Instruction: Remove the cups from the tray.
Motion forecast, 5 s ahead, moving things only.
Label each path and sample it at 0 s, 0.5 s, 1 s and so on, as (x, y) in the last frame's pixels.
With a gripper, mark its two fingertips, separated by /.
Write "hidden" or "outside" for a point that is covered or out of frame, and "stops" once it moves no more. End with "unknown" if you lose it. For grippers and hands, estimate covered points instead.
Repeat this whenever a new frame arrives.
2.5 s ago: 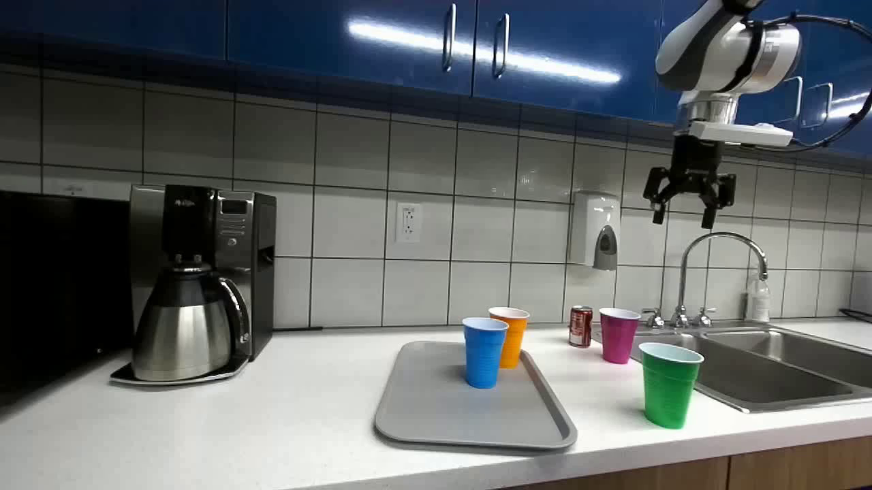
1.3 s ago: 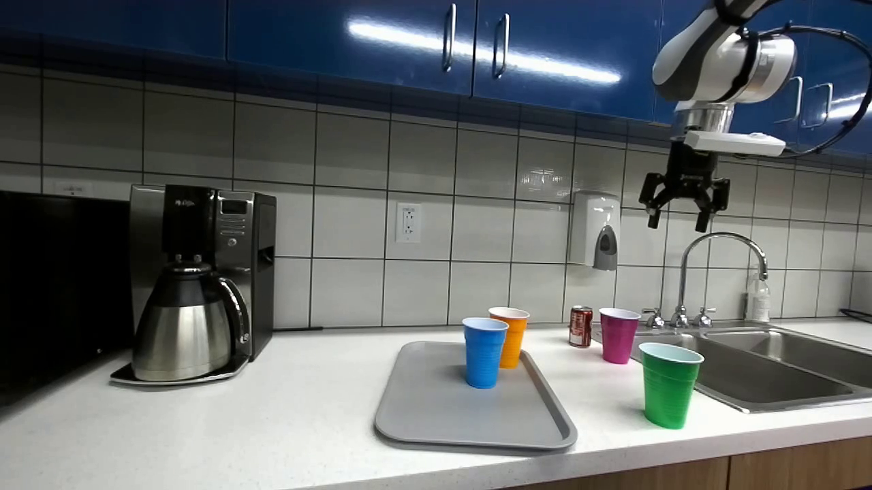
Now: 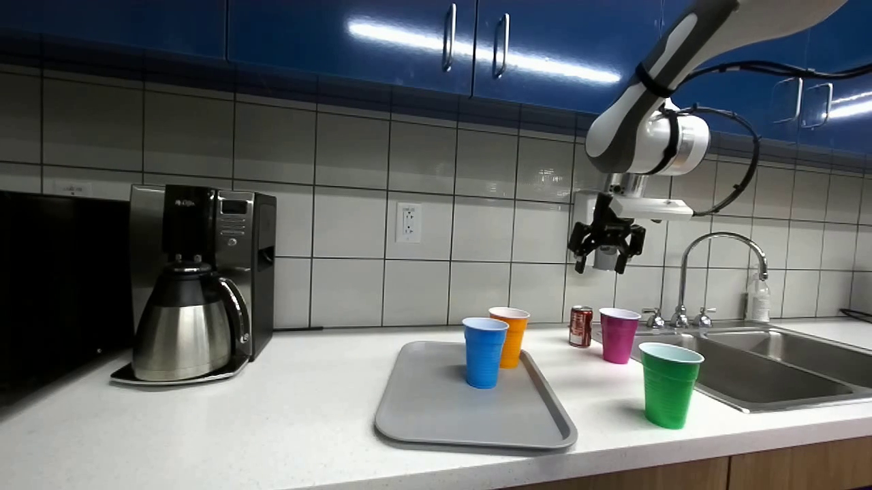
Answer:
orange plastic cup: (507, 338) (507, 338) (507, 338) (507, 338) (507, 338) (507, 338) (507, 337) (508, 335) (508, 327) (511, 318) (527, 313)
gripper: (617, 272)/(582, 272) (595, 288)/(559, 288) (575, 298)/(540, 296) (556, 306)/(522, 304) (544, 315)/(511, 314) (540, 321)/(509, 320) (530, 327)/(517, 326) (523, 325)/(522, 325) (522, 318)/(521, 318) (527, 309)/(526, 308) (541, 304)/(540, 304)

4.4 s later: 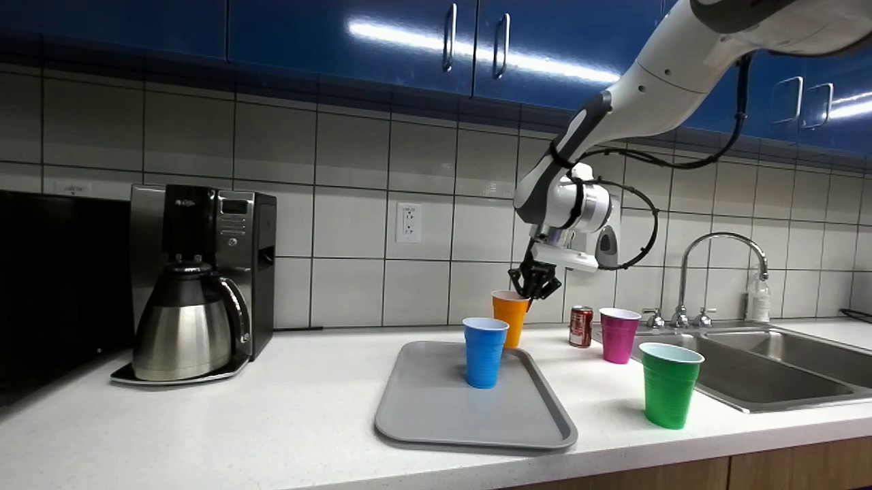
orange plastic cup: (508, 318) (524, 314) (536, 314) (543, 321) (548, 327) stops
gripper: (525, 311)/(523, 311) (538, 304)/(537, 304) (553, 304)/(552, 304) (562, 311)/(561, 311) (564, 320)/(563, 319) (568, 324)/(560, 323) (578, 322)/(551, 319) (584, 316)/(551, 311) (584, 301)/(551, 296) (574, 287)/(542, 283) (557, 280)/(526, 275)

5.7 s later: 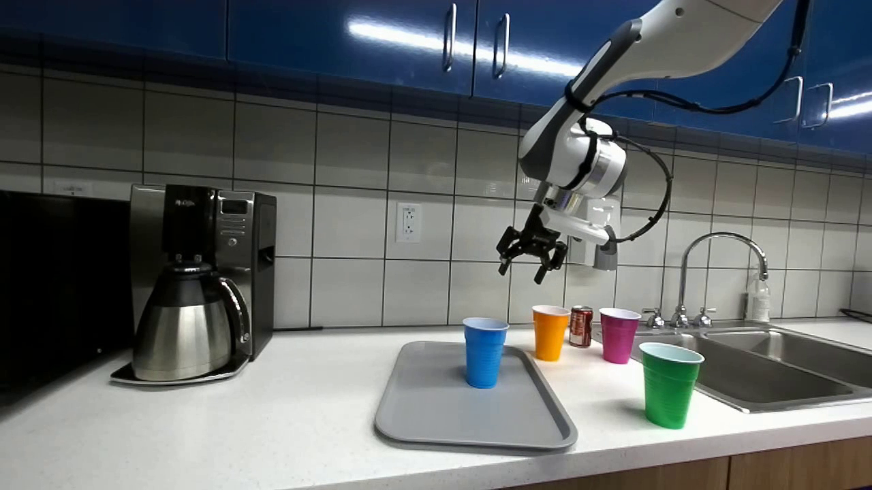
gripper: (535, 282)/(503, 275) (527, 289)/(496, 282) (534, 305)/(503, 299) (534, 313)/(505, 309) (530, 314)/(502, 314) (528, 326)/(501, 330) (524, 330)/(496, 335) (520, 332)/(493, 337) (510, 339)/(499, 341) (503, 339)/(502, 339) (501, 338)/(499, 338)

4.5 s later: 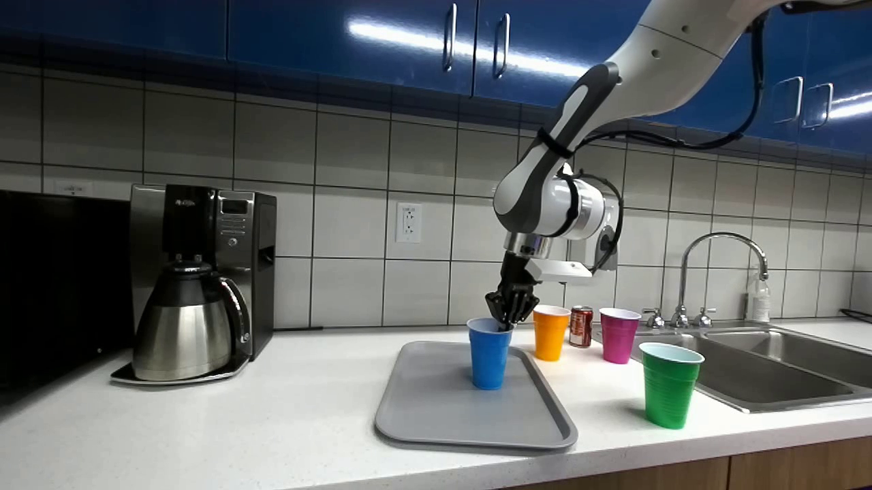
blue plastic cup: (489, 353) (485, 352) (488, 334) (497, 308) (505, 304) (527, 305) (543, 311) (560, 315) (574, 321) (583, 331) (589, 341)
gripper: (503, 339)/(502, 339) (501, 338)/(500, 338) (493, 333)/(492, 333) (512, 299)/(511, 299) (522, 295)/(521, 295) (543, 295)/(542, 295) (559, 302)/(558, 301) (576, 305)/(575, 305) (589, 311)/(588, 311) (599, 321)/(597, 321) (605, 331)/(604, 331)

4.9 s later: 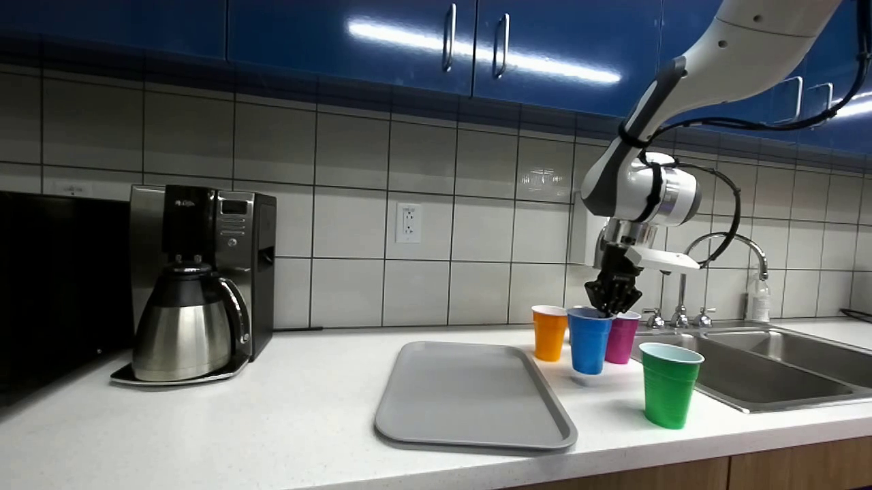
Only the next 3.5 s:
gripper: (604, 329)/(603, 329) (607, 335)/(605, 335) (613, 338)/(602, 338) (622, 333)/(594, 332) (620, 321)/(589, 320) (613, 306)/(583, 306) (605, 291)/(575, 290) (600, 281)/(569, 280)

